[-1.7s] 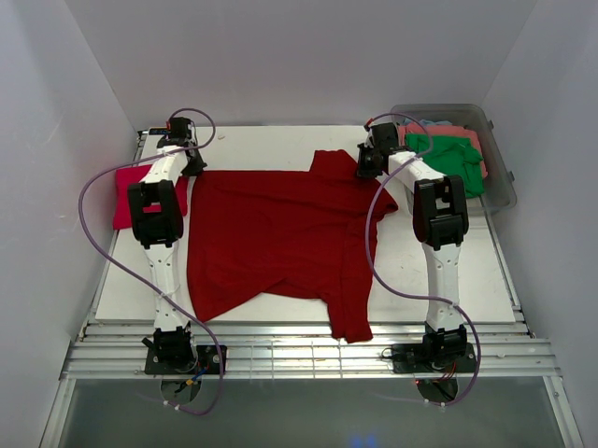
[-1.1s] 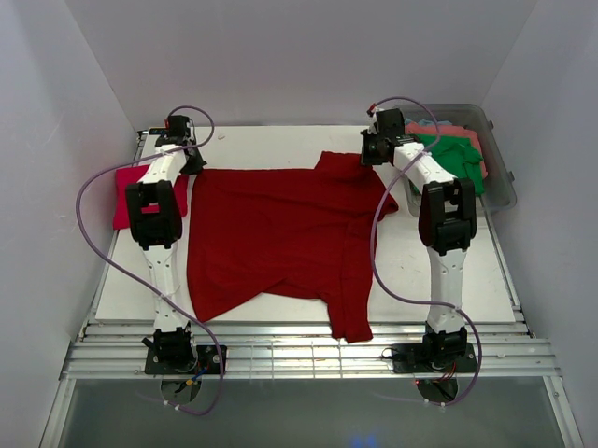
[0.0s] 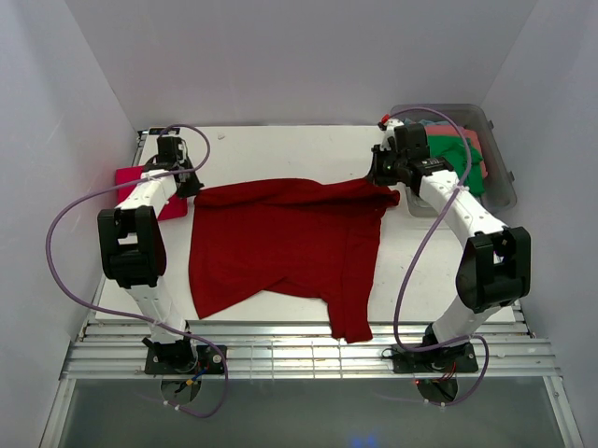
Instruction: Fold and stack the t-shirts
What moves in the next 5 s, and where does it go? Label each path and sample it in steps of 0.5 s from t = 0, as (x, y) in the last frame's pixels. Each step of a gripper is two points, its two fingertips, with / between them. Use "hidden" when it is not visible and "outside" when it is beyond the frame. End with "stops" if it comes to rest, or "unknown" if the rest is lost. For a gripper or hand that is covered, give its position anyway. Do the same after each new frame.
dark red t-shirt: (288, 244) (290, 230) (290, 221) (292, 227) stops
robot's left gripper: (197, 192)/(197, 192) (196, 174)/(196, 174) (196, 168)/(203, 165) (186, 161)/(207, 151) (233, 214)/(238, 213) (230, 223)/(235, 222) (229, 227)/(234, 226) (230, 230)/(232, 229) (229, 230)/(233, 229) (224, 235)/(237, 230) (224, 236)/(235, 232)
robot's right gripper: (369, 178)/(369, 178) (364, 159)/(364, 159) (359, 129)/(371, 130) (366, 170)/(379, 169) (352, 240)/(357, 238) (349, 249)/(357, 247) (344, 253)/(352, 251) (354, 254)/(354, 253) (363, 257)/(371, 255) (346, 261)/(356, 259) (342, 262)/(351, 260)

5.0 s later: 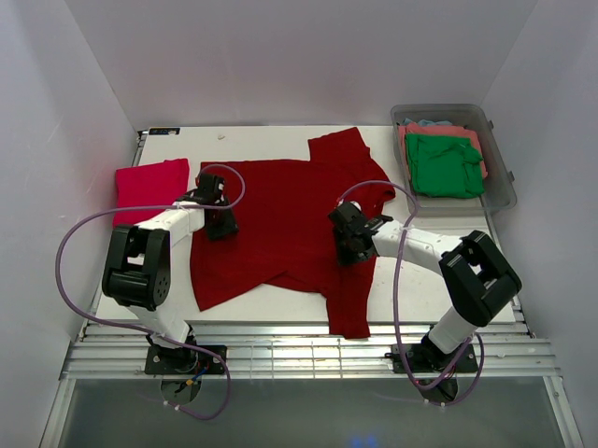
dark red t-shirt: (292, 227) (292, 227) (292, 227) (296, 229) (302, 231) stops
robot's left gripper: (224, 236)/(235, 232) (222, 236)/(234, 232) (220, 239)/(231, 235) (220, 240)/(230, 236) (220, 242)/(230, 238) (214, 201)/(233, 195) (202, 180)/(227, 173) (202, 176)/(226, 171) (194, 173)/(218, 168) (196, 171)/(218, 165) (198, 170)/(220, 163)
robot's right gripper: (342, 262)/(351, 260) (348, 262)/(349, 262) (364, 258)/(364, 258) (397, 278)/(397, 278) (408, 272)/(424, 272) (377, 213)/(391, 213) (359, 184)/(372, 183) (363, 169)/(376, 169) (364, 151)/(378, 151) (365, 156)/(378, 155) (365, 158)/(369, 158)

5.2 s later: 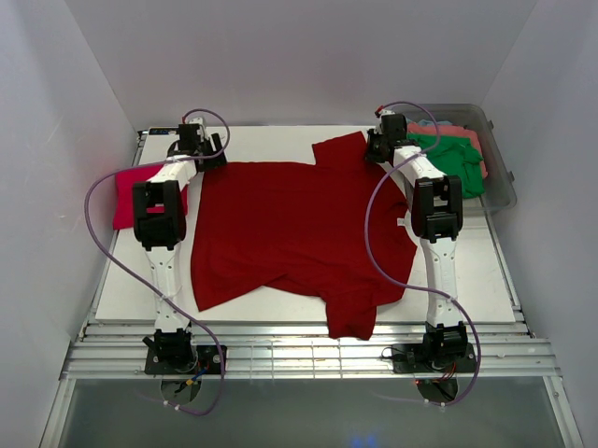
dark red t-shirt: (303, 231) (303, 231) (303, 231) (303, 231) (302, 231) (301, 233) (300, 244) (299, 250) stops
robot's left gripper: (206, 168)/(227, 162) (212, 166)/(227, 163) (203, 169)/(221, 164) (206, 162)/(211, 161) (209, 161)/(209, 161) (204, 169)/(204, 169) (200, 183)/(200, 183) (193, 196)/(193, 196) (181, 217)/(197, 213) (178, 195)/(188, 191) (193, 198)/(198, 196)
robot's right gripper: (364, 159)/(366, 159) (362, 161)/(364, 161) (360, 163)/(362, 163) (359, 163)/(360, 163) (360, 164)/(360, 164) (365, 155)/(365, 155) (371, 187)/(371, 187) (376, 208)/(376, 208) (378, 233)/(383, 232) (378, 210)/(387, 210) (375, 205)/(384, 204)

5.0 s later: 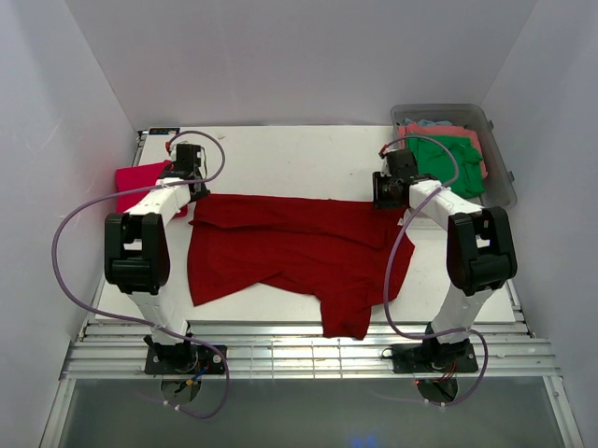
robot's left gripper: (192, 197)/(198, 195) (198, 202)/(202, 200) (198, 203)/(203, 202) (199, 204)/(203, 203) (199, 204)/(203, 203) (199, 214)/(203, 213) (199, 209)/(202, 208) (207, 211)/(210, 210) (206, 216)/(209, 215) stops
robot's right gripper: (375, 206)/(384, 205) (383, 203)/(392, 203) (382, 212)/(389, 212) (385, 211)/(385, 211) (376, 230)/(376, 230) (366, 275)/(367, 275) (370, 285)/(376, 284) (349, 256)/(358, 254) (345, 240)/(354, 239) (340, 243)/(349, 242) (345, 250)/(348, 249)

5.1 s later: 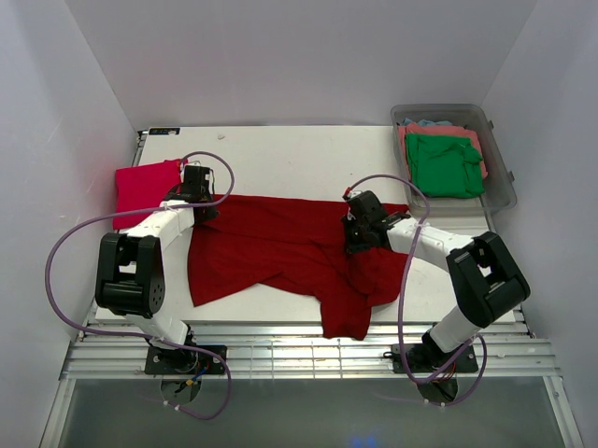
dark red t-shirt: (300, 253) (300, 253) (300, 253) (300, 253) (300, 253) (300, 253) (300, 253) (300, 253) (300, 253) (299, 248) (301, 225)
robot's left gripper: (204, 216)/(207, 216) (199, 235)/(201, 235) (201, 223)/(203, 223) (198, 223)/(199, 223) (198, 222)/(199, 222) (198, 220)/(199, 219) (198, 217)/(200, 216) (200, 208)/(200, 208) (203, 213)/(203, 213) (196, 209)/(196, 209) (196, 193)/(196, 193)
robot's right gripper: (346, 249)/(347, 249) (340, 246)/(343, 246) (343, 252)/(351, 250) (339, 248)/(347, 246) (343, 245)/(343, 245) (324, 264)/(325, 264) (314, 273)/(322, 269) (372, 231)/(373, 231) (383, 225)/(383, 225) (384, 220)/(385, 220) (377, 193)/(378, 193)

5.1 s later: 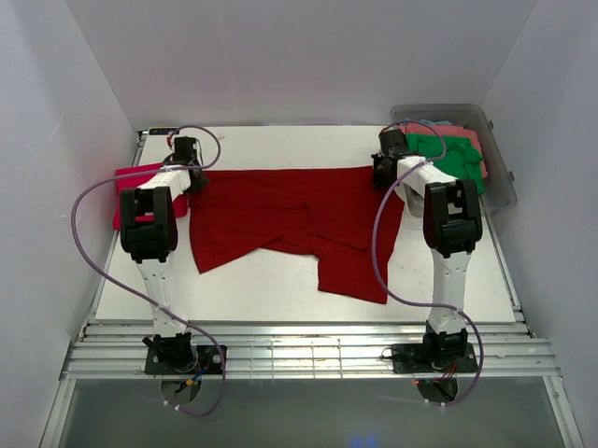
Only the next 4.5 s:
robot's left gripper: (198, 188)/(198, 188) (200, 159)/(224, 154) (184, 248)/(206, 244) (188, 267)/(210, 262) (196, 265)/(208, 261) (197, 263)/(202, 262) (196, 251)/(196, 250) (190, 230)/(190, 230) (187, 241)/(204, 235) (189, 260)/(204, 255)
robot's right gripper: (378, 188)/(378, 188) (384, 175)/(393, 175) (367, 238)/(376, 237) (370, 260)/(380, 260) (377, 285)/(387, 286) (381, 292)/(384, 292) (387, 283)/(387, 283) (381, 246)/(381, 246) (380, 227)/(380, 227) (377, 232)/(377, 232)

